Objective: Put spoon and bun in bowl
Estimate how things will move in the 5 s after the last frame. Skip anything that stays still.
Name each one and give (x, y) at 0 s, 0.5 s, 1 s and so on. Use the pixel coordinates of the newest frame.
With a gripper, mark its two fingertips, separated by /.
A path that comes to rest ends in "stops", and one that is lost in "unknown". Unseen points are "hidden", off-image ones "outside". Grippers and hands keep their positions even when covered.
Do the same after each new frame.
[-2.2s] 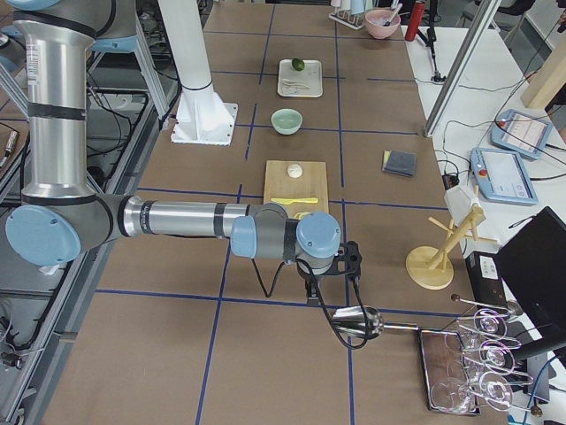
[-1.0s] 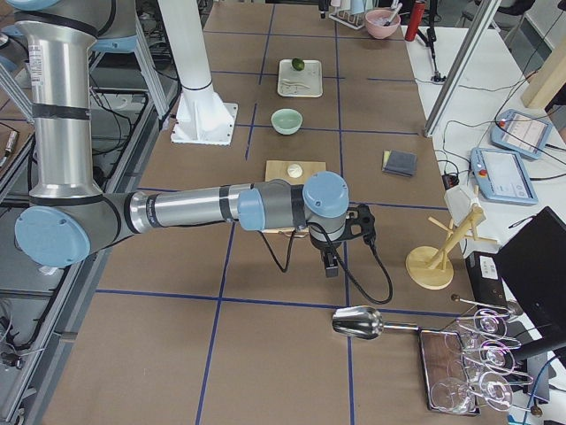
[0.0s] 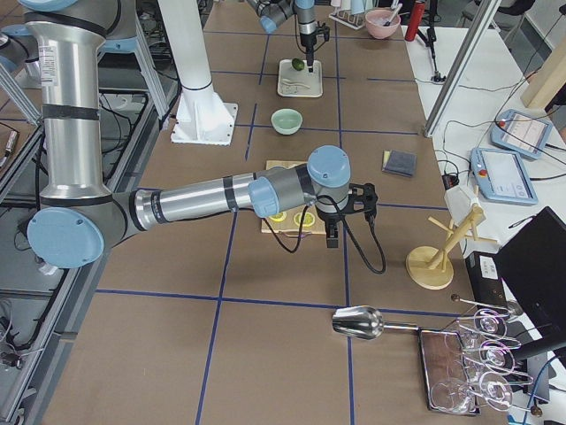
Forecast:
white spoon: (294, 84) (294, 84) (294, 84) (294, 83) (296, 80) (298, 77) (302, 77) (306, 78) (308, 80) (309, 81) hidden
left gripper (near arm): (333, 248)/(332, 243) (328, 229)/(327, 224) (324, 213)/(324, 208) (321, 201)/(322, 197) (316, 187)/(317, 183) (310, 172)/(312, 170) (303, 171)/(306, 168) (296, 174)/(298, 170) (293, 174)/(297, 170) (294, 171)/(297, 167) (297, 165)/(300, 161)
right gripper (far arm): (310, 73)/(310, 69) (305, 82)/(305, 79) (300, 89)/(300, 85) (300, 87)/(300, 84) (302, 83)/(302, 80) (305, 79)/(305, 76) (308, 79)/(308, 76) (312, 80)/(312, 78) (314, 82)/(314, 80) (312, 86)/(312, 83) (308, 91)/(308, 89)

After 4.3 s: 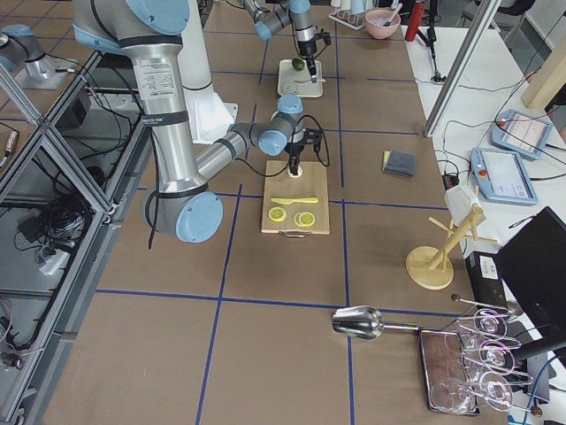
white bun: (294, 170) (297, 164) (300, 159) (302, 153) (299, 136) (296, 119) (294, 121) stops
white spoon: (309, 81) hidden hidden hidden hidden (290, 119) stops
left gripper (near arm): (293, 174)/(296, 170) (295, 168)/(299, 164) (298, 161)/(302, 157) (301, 154)/(304, 151) (297, 136)/(301, 133) (294, 119)/(297, 116) (294, 118)/(298, 116) (294, 117)/(298, 115) (304, 127)/(308, 125) (321, 153)/(324, 150) (335, 213)/(338, 208)
right gripper (far arm): (314, 83)/(314, 81) (310, 89)/(310, 86) (305, 94)/(305, 92) (301, 100)/(301, 97) (314, 87)/(314, 84) (327, 74)/(327, 71) (332, 68)/(332, 64) (337, 61)/(336, 58) (340, 53)/(340, 50) (342, 45)/(342, 42) outside

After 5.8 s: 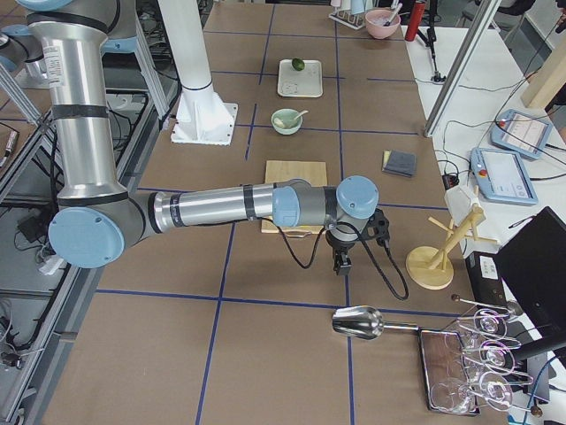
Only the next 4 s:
left gripper (near arm): (341, 274)/(343, 269) (332, 293)/(333, 288) (322, 304)/(322, 298) (312, 309)/(312, 304) stops

